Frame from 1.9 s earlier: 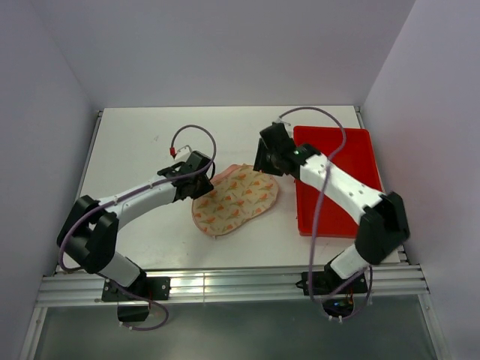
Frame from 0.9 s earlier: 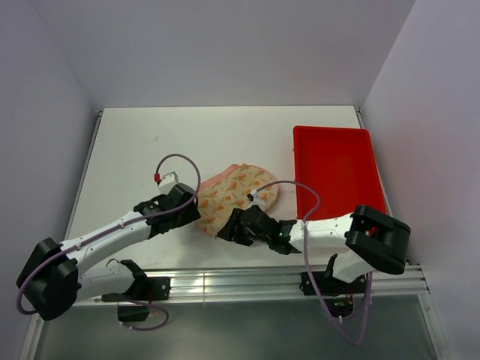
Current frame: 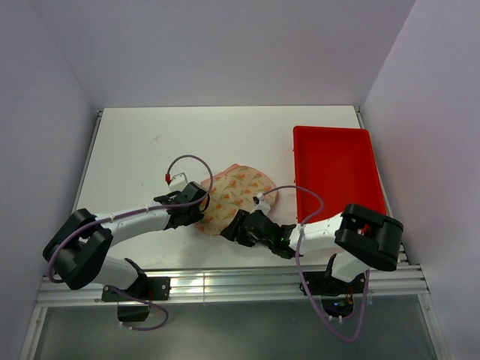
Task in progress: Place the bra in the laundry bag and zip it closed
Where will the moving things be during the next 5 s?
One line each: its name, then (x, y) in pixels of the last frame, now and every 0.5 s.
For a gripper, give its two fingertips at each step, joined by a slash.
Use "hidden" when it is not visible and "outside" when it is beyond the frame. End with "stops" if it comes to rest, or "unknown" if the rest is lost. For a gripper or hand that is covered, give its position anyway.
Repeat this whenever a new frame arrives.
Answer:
patterned laundry bag: (234, 199) (234, 198) (233, 197) (217, 191) (208, 188) stops
robot's left gripper: (193, 217)/(198, 215) (196, 216)/(200, 214) (196, 216)/(200, 214) (190, 211)/(202, 206) (192, 229)/(202, 226) (193, 233)/(203, 230) (199, 230)/(208, 228) (203, 227)/(211, 226) (203, 227)/(209, 226) (205, 226)/(208, 225) (207, 225)/(207, 225)
robot's right gripper: (221, 233)/(231, 236) (215, 226)/(224, 229) (217, 226)/(222, 228) (211, 221)/(211, 221) (209, 218)/(209, 218) stops

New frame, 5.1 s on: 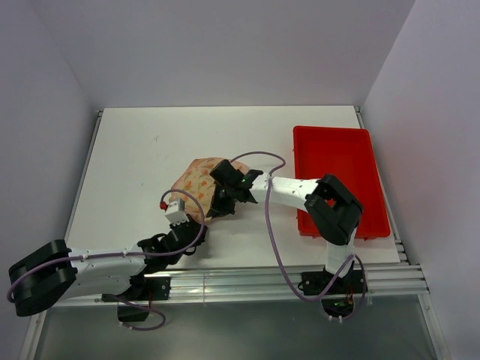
robot's left gripper: (205, 226)/(206, 226) (201, 231)/(201, 231) (202, 234)/(202, 234) (203, 230)/(203, 230) (203, 233)/(203, 233) (215, 233)/(215, 233) (227, 231)/(227, 231) (230, 232)/(230, 232) (228, 231)/(229, 231) (221, 233)/(221, 233) (210, 231)/(210, 231)
robot's right gripper: (210, 216)/(210, 216) (214, 217)/(214, 217) (222, 215)/(222, 215) (222, 208)/(225, 208) (227, 195)/(241, 197) (227, 214)/(241, 218) (222, 217)/(235, 224) (221, 217)/(231, 226) (228, 221)/(228, 221) (229, 220)/(229, 220) (240, 209)/(240, 209)

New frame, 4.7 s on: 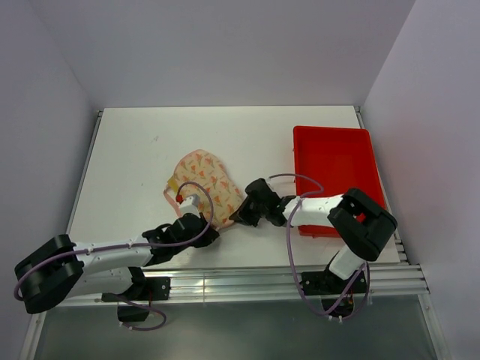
patterned laundry bag: (204, 188) (204, 191) (199, 196) (199, 199) (199, 201) (198, 202) (203, 200) (210, 195) (213, 192) (216, 188) (220, 187)
robot's left gripper: (218, 234)/(218, 234) (206, 230)/(207, 230) (207, 232)/(207, 232) (225, 226)/(225, 226) (230, 225)/(230, 225) (225, 227)/(225, 227) (214, 229)/(214, 229) (202, 234)/(202, 234) (200, 235)/(200, 235) (222, 229)/(222, 229) (235, 224)/(235, 224)
robot's right gripper: (232, 218)/(232, 218) (241, 205)/(241, 205) (245, 186)/(258, 190) (234, 212)/(247, 215) (228, 213)/(240, 219) (230, 216)/(230, 216) (238, 210)/(238, 210) (248, 194)/(248, 194) (240, 182)/(251, 185) (228, 204)/(243, 207) (227, 212)/(241, 217)

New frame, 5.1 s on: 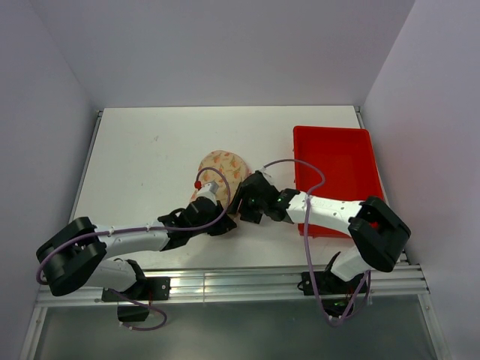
patterned laundry bag: (221, 187) (222, 187) (216, 186) (199, 185) (197, 185) (202, 180) (203, 179) (203, 183) (200, 187) (200, 185) (206, 183)
robot's left gripper: (236, 224)/(236, 224) (235, 226)/(235, 226) (216, 231)/(216, 231) (203, 228)/(203, 228) (209, 230)/(209, 230) (230, 215)/(230, 215) (231, 216)/(231, 216) (227, 221)/(227, 221) (213, 225)/(213, 225) (201, 223)/(202, 223) (193, 225)/(193, 225)
robot's right gripper: (227, 211)/(240, 217) (232, 217)/(233, 217) (235, 212)/(235, 212) (229, 194)/(232, 195) (227, 186)/(239, 186) (236, 197)/(249, 200) (227, 204)/(239, 210) (230, 209)/(230, 209) (230, 210)/(230, 210) (231, 206)/(231, 206) (234, 202)/(243, 204)

